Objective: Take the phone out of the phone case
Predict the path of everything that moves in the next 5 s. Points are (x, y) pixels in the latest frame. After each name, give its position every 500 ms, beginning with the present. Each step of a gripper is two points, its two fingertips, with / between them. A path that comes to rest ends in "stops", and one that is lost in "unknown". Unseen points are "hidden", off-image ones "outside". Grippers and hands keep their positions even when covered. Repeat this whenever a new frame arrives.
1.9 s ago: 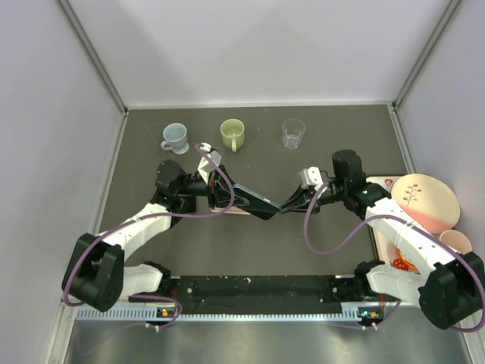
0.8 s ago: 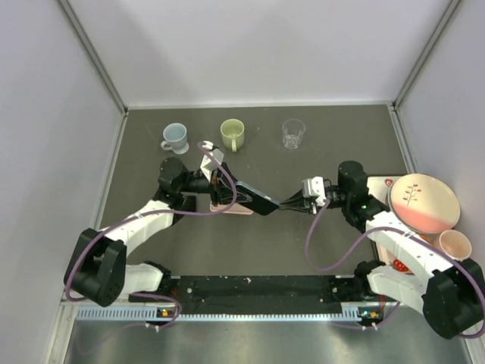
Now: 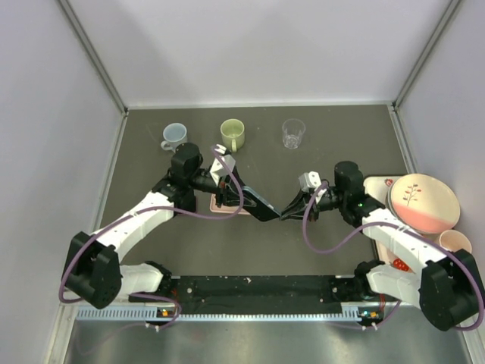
black smartphone: (258, 203) (259, 204) (260, 206) (261, 210) (259, 207) (254, 195) (250, 190) (247, 187) (242, 183) (240, 176) (241, 168)
clear phone case: (258, 203) (259, 204) (260, 206) (261, 210) (259, 207) (254, 195) (250, 190) (247, 187) (242, 183) (240, 176) (241, 168)
robot's left gripper: (259, 202)/(258, 206) (260, 204)/(259, 207) (260, 205)/(259, 208) (262, 209)/(260, 212) (262, 207)/(261, 210) (253, 190)/(253, 193) (249, 183)/(249, 186) (249, 186)/(249, 188) (238, 174)/(238, 175) (237, 166)/(237, 167) (238, 159)/(238, 160)
robot's right gripper: (278, 215)/(278, 215) (280, 217)/(279, 213) (280, 218)/(280, 218) (280, 225)/(280, 225) (280, 224)/(278, 217) (273, 206)/(273, 194) (273, 199)/(273, 186) (272, 194)/(271, 180) (270, 187)/(271, 174) (267, 189)/(266, 180) (262, 194)/(261, 187)

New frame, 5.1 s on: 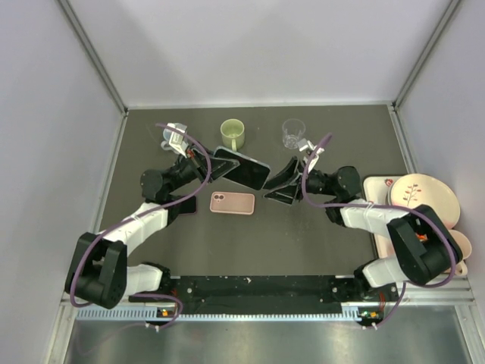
black smartphone: (242, 168) (242, 169) (245, 170) (249, 173) (257, 182) (262, 191) (264, 193) (264, 192) (264, 191) (264, 184) (262, 182)
clear phone case: (242, 168) (242, 169) (245, 170) (249, 173) (257, 182) (262, 191) (264, 193) (264, 192) (264, 191) (264, 184) (262, 182)
robot's left gripper: (239, 160)/(239, 161) (240, 160)/(240, 161) (242, 161)/(242, 162) (247, 165)/(247, 167) (254, 179)/(253, 180) (259, 188)/(258, 190) (260, 191)/(259, 193) (261, 191)/(260, 193) (262, 190)/(261, 192) (262, 182)/(262, 184) (261, 180)/(260, 182)
robot's right gripper: (263, 193)/(261, 186) (265, 185)/(264, 179) (268, 182)/(268, 181) (272, 184)/(272, 183) (280, 195)/(280, 194) (285, 204)/(284, 203) (286, 204)/(286, 203) (285, 204)/(285, 203) (283, 202)/(283, 201) (283, 187)/(283, 186) (282, 188)/(282, 186)

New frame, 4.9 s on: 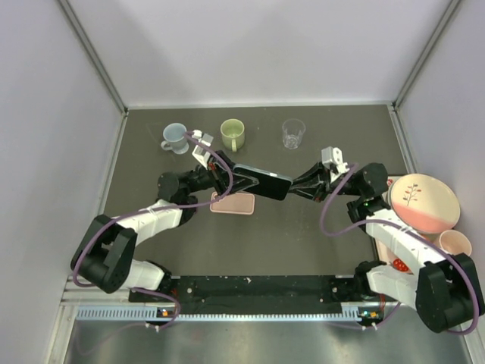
black smartphone: (262, 182) (260, 180) (263, 188) (261, 193) (249, 187) (244, 189) (245, 193) (244, 196) (244, 198) (245, 200) (242, 201)
clear phone case: (262, 182) (260, 180) (263, 187) (262, 192) (250, 187) (245, 188) (245, 193) (245, 195) (245, 197) (245, 199) (242, 200)
robot's left gripper: (260, 180)/(260, 182) (259, 179)/(259, 181) (266, 190)/(265, 192) (256, 186)/(255, 188) (244, 178)/(244, 180) (242, 182)/(242, 184) (242, 187)/(241, 189) (241, 186)/(241, 189) (240, 173)/(241, 182) (236, 164)/(239, 178) (227, 148)/(231, 168)
robot's right gripper: (282, 187)/(282, 185) (279, 188)/(279, 184) (268, 186)/(268, 182) (264, 185)/(265, 178) (261, 179)/(262, 172) (254, 184)/(254, 178) (246, 201)/(246, 198) (245, 202)/(245, 201) (247, 197)/(247, 197) (248, 204)/(248, 203) (246, 207)/(246, 206)

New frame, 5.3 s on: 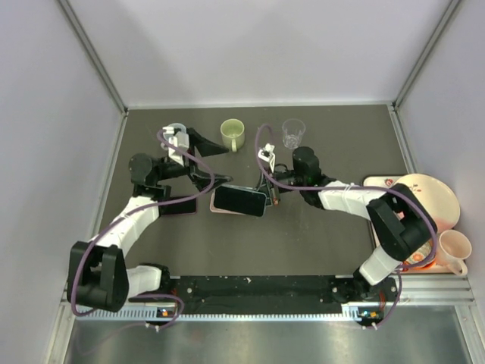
black smartphone: (239, 201) (239, 203) (240, 203) (240, 203) (241, 202) (243, 200) (249, 198) (256, 195) (273, 201) (280, 204) (285, 205)
clear phone case: (240, 200) (239, 203) (240, 203) (241, 202) (242, 201) (245, 199) (253, 192) (280, 171) (316, 176) (330, 197) (337, 201)
robot's left gripper: (229, 150)/(232, 177) (235, 164)/(237, 194) (243, 185)/(242, 215) (245, 188)/(245, 217) (246, 189)/(246, 215) (247, 190)/(247, 213) (253, 186)/(256, 209) (259, 186)/(261, 208) (277, 191)/(278, 213) (283, 194)/(285, 214) (289, 194)/(291, 213)
robot's right gripper: (244, 206)/(244, 206) (244, 209)/(244, 209) (245, 209)/(245, 209) (246, 208)/(246, 208) (247, 207)/(247, 207) (247, 205)/(248, 205) (253, 196)/(254, 196) (278, 178)/(278, 178) (318, 177)/(319, 177) (333, 202)/(334, 202) (341, 207)/(341, 207)

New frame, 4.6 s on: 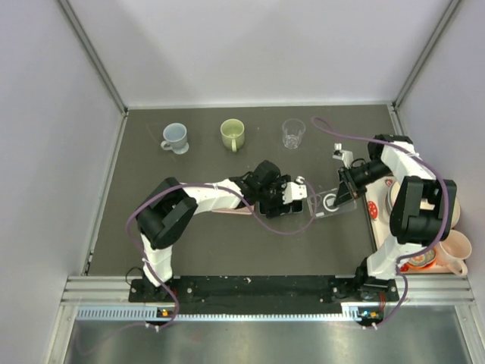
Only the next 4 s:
black smartphone: (281, 205) (286, 205) stops
robot's left gripper: (284, 194)/(285, 214) (290, 195)/(292, 214) (293, 195)/(294, 214) (293, 195)/(294, 214) (293, 195)/(294, 214) (293, 192)/(295, 215) (293, 191)/(295, 215) (286, 174)/(291, 200) (225, 148)/(242, 171)
robot's right gripper: (334, 206)/(335, 206) (343, 206)/(343, 206) (343, 204)/(344, 204) (344, 204)/(349, 204) (348, 204)/(354, 203) (349, 205)/(358, 204) (352, 202)/(366, 199) (356, 177)/(379, 171) (353, 167)/(378, 157)

